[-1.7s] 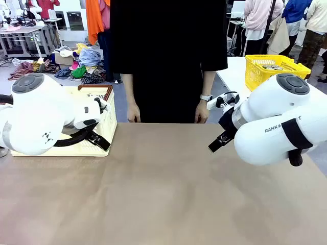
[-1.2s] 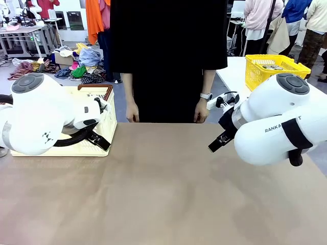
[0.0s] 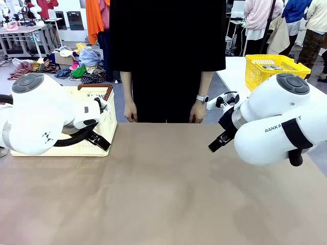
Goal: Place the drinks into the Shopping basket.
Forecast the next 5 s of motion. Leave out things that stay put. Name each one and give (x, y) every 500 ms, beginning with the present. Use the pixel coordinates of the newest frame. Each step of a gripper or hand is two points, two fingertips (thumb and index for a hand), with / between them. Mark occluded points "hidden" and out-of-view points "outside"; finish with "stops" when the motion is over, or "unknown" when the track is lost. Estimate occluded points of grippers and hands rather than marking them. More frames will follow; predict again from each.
green soda can: (264, 77) (264, 77) (264, 77) (264, 77) (264, 77) (264, 77) (264, 77) (269, 64) (276, 43) (242, 135) (240, 155)
hand on the left: (136, 121)/(131, 122) (137, 121)/(132, 122) (138, 122)/(133, 122) (141, 122)/(137, 123) (150, 122)/(146, 123) (180, 122)/(176, 124) (176, 121)/(172, 124) (161, 122)/(157, 124) (146, 122)/(140, 124) (135, 114)/(131, 115) (136, 111)/(132, 113)
hand on the right: (190, 122)/(195, 124) (189, 122)/(194, 124) (190, 121)/(194, 123) (192, 120)/(197, 121) (203, 109)/(208, 110) (245, 62)/(251, 62) (260, 61)/(268, 61) (264, 57)/(274, 54) (266, 43)/(276, 35) (236, 138)/(257, 142) (223, 144)/(243, 147)
robot's left gripper: (107, 150)/(90, 139) (107, 151)/(90, 141) (105, 157)/(89, 156) (15, 95)/(14, 109) outside stops
robot's right gripper: (227, 139)/(211, 150) (228, 140)/(211, 151) (239, 162)/(222, 162) outside outside stops

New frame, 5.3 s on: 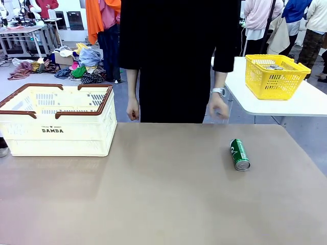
green soda can: (240, 155) (242, 155) (243, 155) (243, 155) (243, 155) (243, 155) (243, 155) (250, 155) (276, 155) hidden (326, 144)
blue and white drink can: (271, 77) (271, 77) (271, 77) (271, 77) (271, 77) (271, 77) (269, 53) (256, 55) (202, 112) (204, 159) (206, 169)
hand on the left: (138, 118)/(133, 120) (147, 119)/(143, 120) (150, 121)/(145, 123) (157, 121)/(152, 123) (167, 121)/(163, 124) (182, 121)/(179, 124) (176, 121)/(172, 124) (162, 121)/(158, 123) (140, 120)/(136, 121) (136, 115)/(133, 116) (139, 116)/(135, 118)
hand on the right: (213, 116)/(223, 118) (207, 121)/(213, 123) (200, 119)/(207, 121) (214, 102)/(220, 103) (249, 66)/(255, 64) (265, 67)/(278, 65) (266, 51)/(276, 42) (250, 50)/(262, 43) (198, 101)/(207, 105) (198, 138)/(209, 148) (204, 118)/(212, 122)
robot's right gripper: outside outside (280, 130)/(260, 115) (270, 139)/(245, 132) (267, 138)/(242, 134) (261, 157)/(238, 152) (254, 159)/(232, 154) (248, 160)/(235, 157) (302, 168)/(288, 162) outside outside

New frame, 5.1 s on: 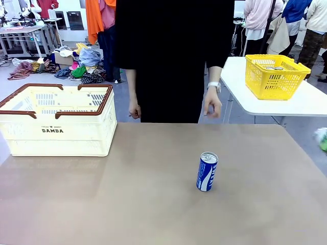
green soda can: (326, 144) (319, 141) (244, 125) (172, 136) (142, 165) (138, 173) (140, 172) (136, 172) (131, 173) (133, 173) (136, 173)
hand on the left: (140, 116)/(136, 118) (152, 117)/(148, 119) (146, 118)/(142, 120) (145, 120)/(140, 121) (140, 115)/(136, 116) (135, 115)/(130, 116) (136, 116)/(131, 118) (138, 117)/(133, 118) (138, 118)/(133, 119) stops
hand on the right: (205, 114)/(213, 116) (211, 114)/(214, 116) (204, 122)/(209, 124) (208, 122)/(213, 123) (200, 119)/(205, 121) (189, 117)/(194, 119) (189, 117)/(194, 119) (192, 120)/(197, 121) stops
robot's right gripper: outside/(322, 150) (317, 151)/(306, 142) (244, 124)/(233, 119) (169, 139)/(156, 136) (145, 170)/(131, 169) (142, 174)/(128, 173) (146, 177)/(132, 174) (140, 176)/(126, 173) (142, 175)/(121, 170) (143, 167)/(119, 162) (175, 141)/(146, 137)

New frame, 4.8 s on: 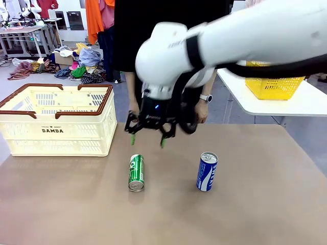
robot's left gripper: outside outside outside outside outside outside outside outside (107, 130)/(94, 126) (137, 155)/(119, 145) (139, 154)/(122, 143)
robot's right gripper: (158, 149)/(132, 145) (198, 139)/(171, 128) (202, 146)/(175, 133) (229, 115)/(209, 94) outside outside outside stops

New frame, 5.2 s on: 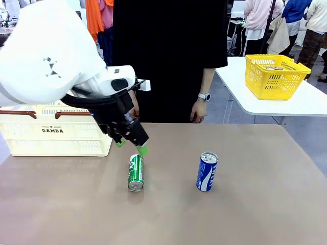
green soda can: (136, 173) (136, 173) (136, 173) (136, 173) (136, 173) (136, 167) (127, 132) (90, 106) (61, 87) (63, 91) (65, 94)
hand on the right: (191, 120)/(196, 122) (191, 118)/(195, 121) (190, 116)/(194, 118) (190, 114)/(193, 116) (192, 114)/(195, 116) (196, 117)/(199, 119) (195, 121)/(200, 123) (194, 121)/(199, 123) (194, 122)/(199, 123) (195, 122)/(200, 123) (197, 122)/(202, 123)
robot's left gripper: (145, 152)/(124, 145) (150, 153)/(124, 152) (150, 163)/(126, 163) (148, 178)/(125, 177) (147, 179)/(130, 179) (146, 180)/(133, 179) (141, 130)/(126, 130) (92, 84)/(77, 82) (71, 95)/(57, 95) (73, 98)/(59, 99) (75, 100)/(61, 100)

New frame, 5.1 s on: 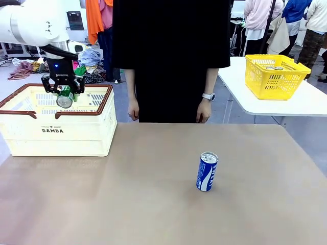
green soda can: (66, 95) (64, 104) (68, 115) (72, 123) (75, 130) (80, 134) (88, 134) (96, 134) (100, 135) stops
robot's left gripper: (76, 102)/(62, 101) (73, 113)/(60, 112) (76, 124)/(63, 123) (78, 122)/(67, 122) (82, 121)/(65, 121) (82, 113)/(62, 113) (65, 64)/(51, 77) outside outside outside outside

